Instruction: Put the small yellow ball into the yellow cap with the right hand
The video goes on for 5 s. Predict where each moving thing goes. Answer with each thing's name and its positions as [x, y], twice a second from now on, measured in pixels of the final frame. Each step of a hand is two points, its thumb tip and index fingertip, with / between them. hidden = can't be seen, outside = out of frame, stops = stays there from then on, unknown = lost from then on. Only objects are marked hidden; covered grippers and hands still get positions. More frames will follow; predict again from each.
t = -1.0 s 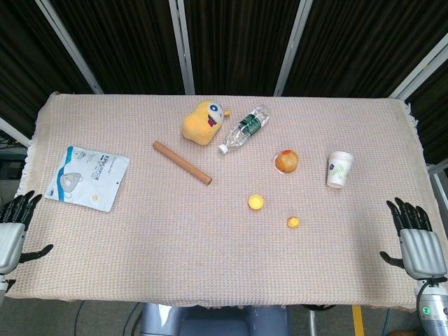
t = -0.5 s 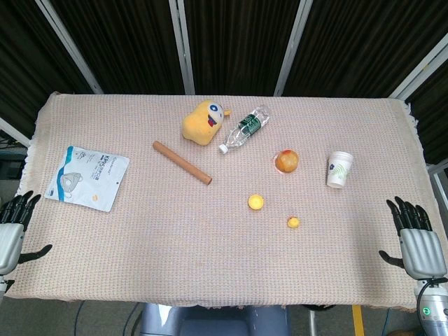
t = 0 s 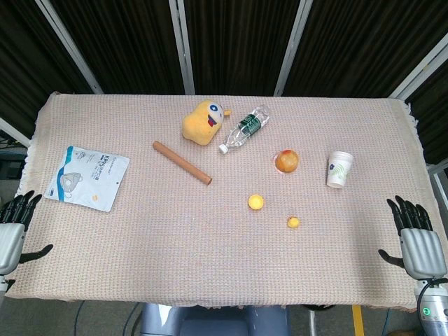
small yellow ball: [293, 223] [293, 223] [293, 223] [293, 223] [293, 223] [293, 223] [293, 223] [293, 223] [295, 222] [293, 221] [281, 216]
right hand: [379, 251]/[388, 200] [369, 247]/[372, 202] [326, 238]/[325, 207] [297, 238]/[296, 212] [288, 233]/[288, 213] [284, 228]/[284, 212] [286, 228]/[286, 213] [288, 230]/[288, 215] [291, 228]/[292, 216] [291, 227]/[291, 216] [279, 222]/[278, 211]

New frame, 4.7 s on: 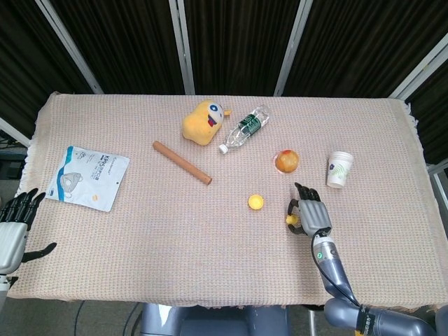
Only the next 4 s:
small yellow ball: [292, 220] [273, 213] [258, 207] [253, 204] stops
right hand: [289, 226]/[290, 214] [271, 220]/[270, 208] [257, 214]/[255, 203] [251, 211]/[249, 200] [253, 210]/[251, 199] [252, 209]/[249, 195] [265, 211]/[256, 180] [310, 213]/[300, 166] [351, 216]/[346, 167]

